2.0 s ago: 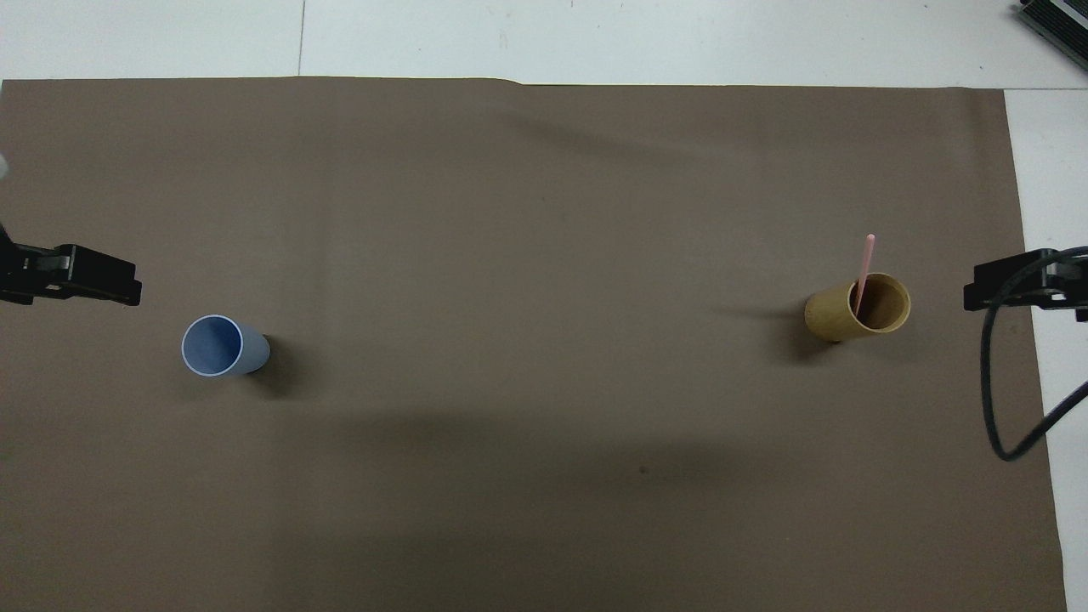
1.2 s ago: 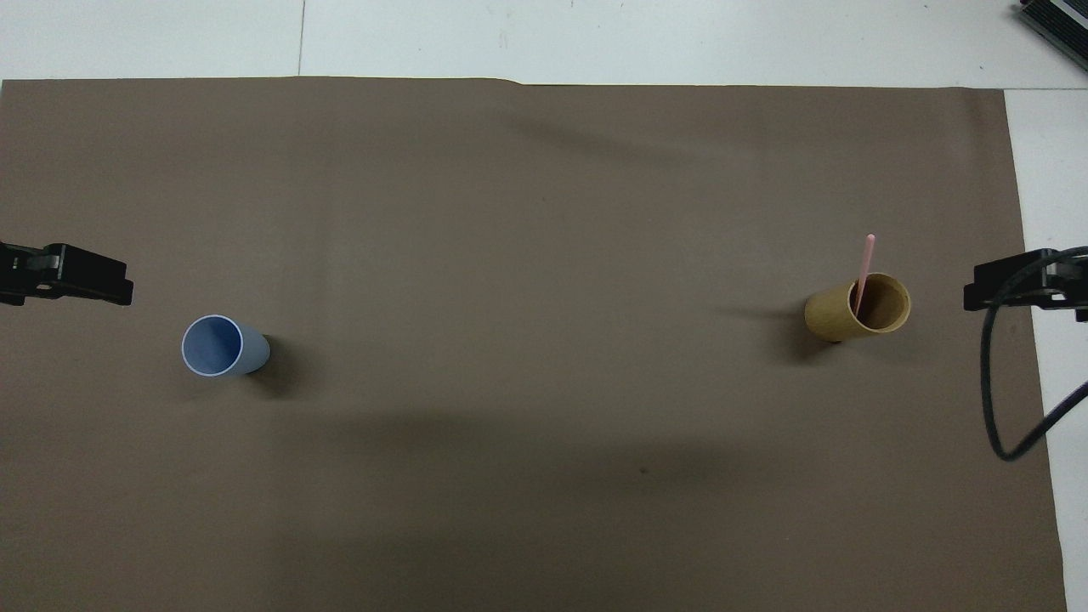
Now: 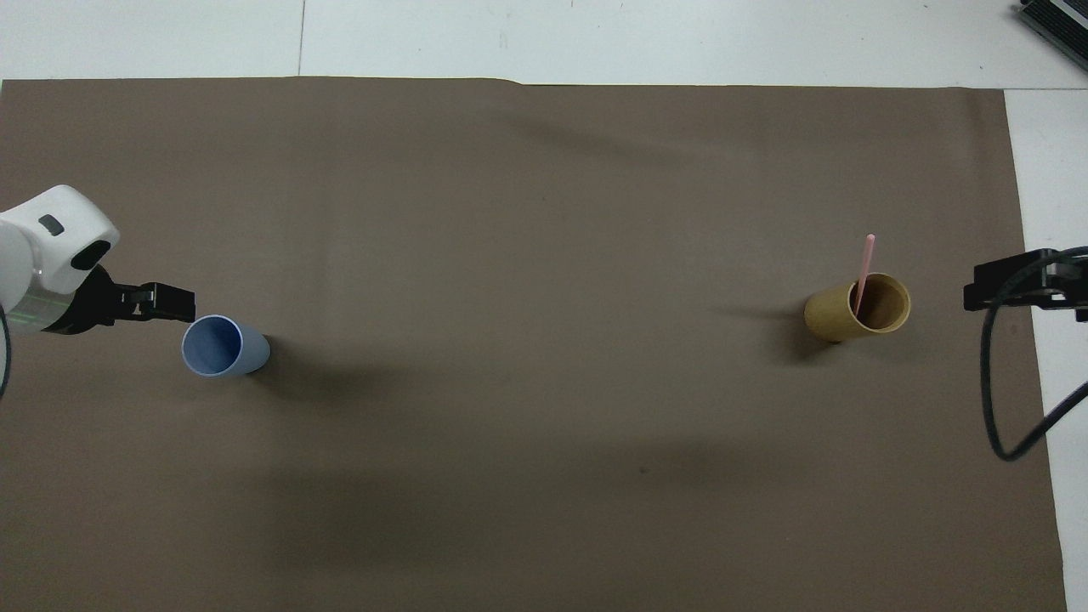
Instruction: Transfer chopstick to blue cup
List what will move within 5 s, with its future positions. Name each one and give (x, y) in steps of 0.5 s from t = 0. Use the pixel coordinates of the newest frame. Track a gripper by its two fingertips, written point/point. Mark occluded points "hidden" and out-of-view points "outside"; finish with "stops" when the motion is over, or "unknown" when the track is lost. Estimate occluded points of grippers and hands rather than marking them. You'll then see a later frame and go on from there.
blue cup: (224, 347) (224, 347) (224, 347) (222, 346) (221, 345) (283, 335) (351, 332) (457, 356) (499, 367) (500, 371) (501, 379)
robot's left gripper: (185, 310)/(109, 314) (209, 331)/(140, 330) (205, 338)/(151, 334) (194, 341)/(173, 340) (187, 340)/(184, 340) (232, 332)/(228, 332) (372, 337)/(369, 338) (462, 363)/(458, 364) (475, 365)/(472, 366) (472, 371)/(469, 371) (468, 378)/(465, 378)
robot's right gripper: (1078, 309)/(973, 298) (1085, 308)/(979, 297) outside/(998, 296) outside/(999, 293) outside/(1000, 293) outside/(1000, 291) outside/(1000, 293) outside/(1001, 293) outside/(1013, 290) (1066, 259)/(968, 249) (995, 210)/(908, 203)

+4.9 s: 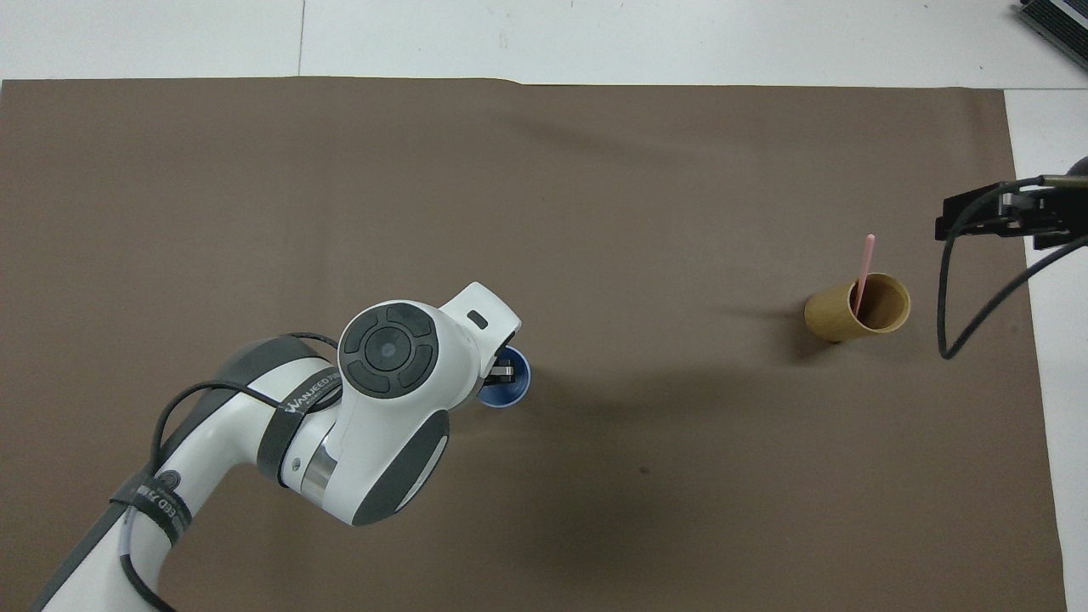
pink chopstick: (862, 284) (862, 284) (862, 284) (862, 284) (862, 284) (862, 284) (861, 282) (873, 280) (907, 279) (935, 272) (925, 267)
robot's left gripper: (469, 377)/(466, 377) (468, 382)/(465, 382) (475, 384)/(465, 385) (502, 381)/(439, 384) (450, 359)/(373, 365) (318, 343)/(234, 347) (220, 334)/(135, 334) (191, 335)/(106, 333) (172, 339)/(87, 334) (159, 340)/(74, 332) (155, 343)/(70, 334)
robot's right gripper: (1005, 216)/(917, 209) (918, 191)/(836, 194) (905, 204)/(830, 209) (891, 232)/(837, 238) (874, 248)/(849, 252) (870, 236)/(849, 239) (868, 236)/(853, 238) (871, 234)/(863, 235) (935, 230)/(926, 232) (971, 212)/(961, 214) (963, 205)/(953, 207)

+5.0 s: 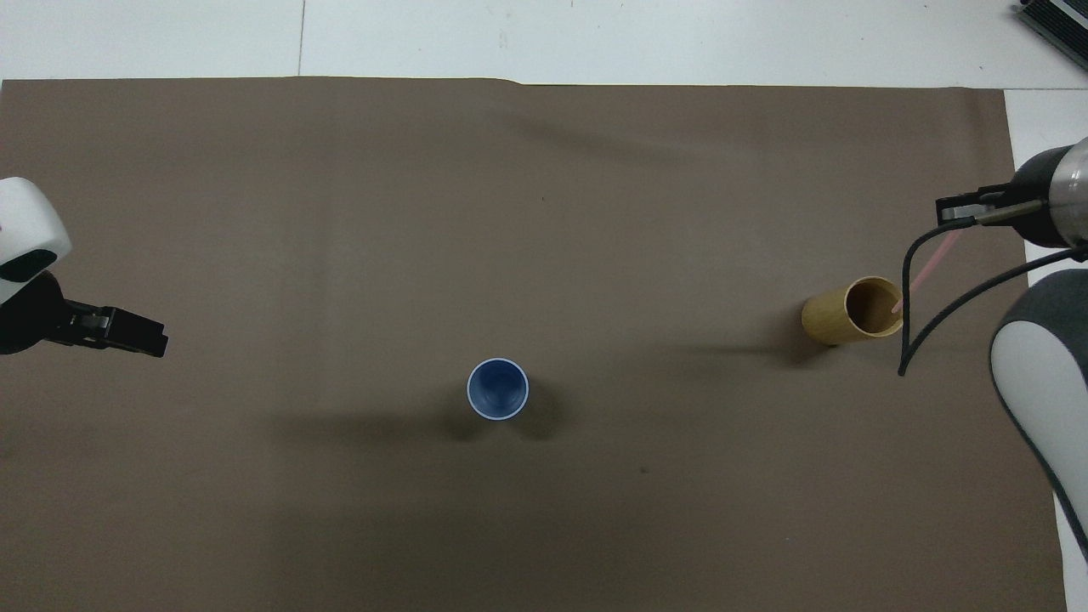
pink chopstick: (925, 267) (913, 257) (824, 264) (762, 276) (659, 315) (555, 358) (526, 345) (517, 351) (515, 355) hidden hidden
robot's right gripper: (963, 205)/(953, 207) (950, 191)/(940, 192) (844, 207)/(835, 207) (725, 240)/(716, 238) (662, 280)/(653, 278) (593, 301)/(584, 299) (552, 297)/(544, 295) (542, 305)/(534, 303) (539, 313)/(531, 311) (533, 324)/(525, 322) (521, 326)/(514, 325)

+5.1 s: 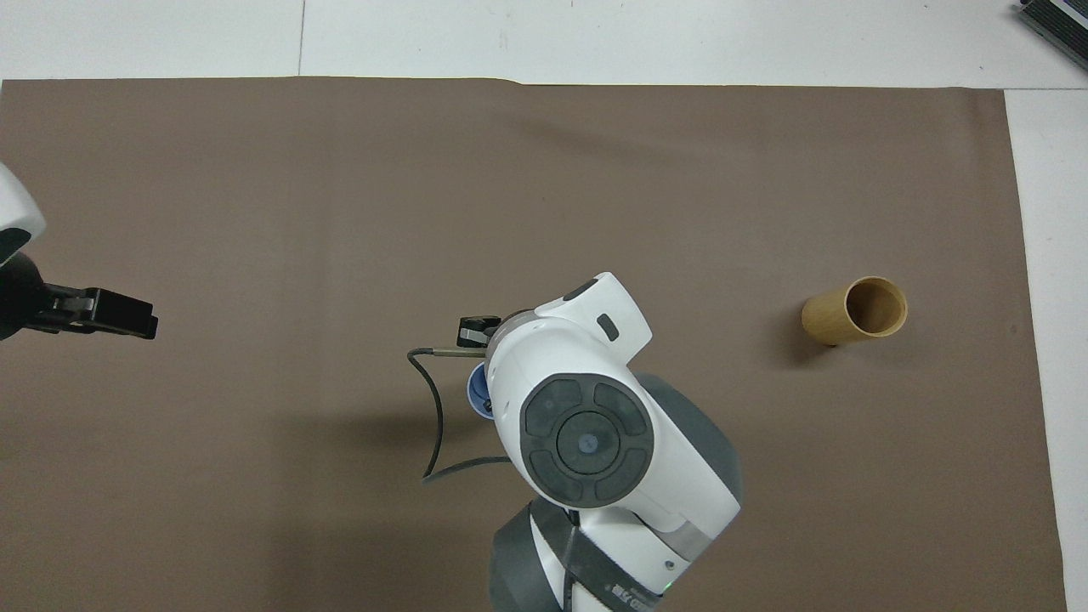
robot's right gripper: (521, 326)/(514, 325) (522, 328)/(515, 327) (527, 332)/(514, 330) (547, 330)/(500, 322) (632, 313)/(552, 295) (841, 310)/(749, 287) (970, 293)/(866, 289) (1005, 273)/(901, 268) (1005, 274)/(901, 268) (1008, 256)/(904, 250) (1005, 263)/(901, 258)

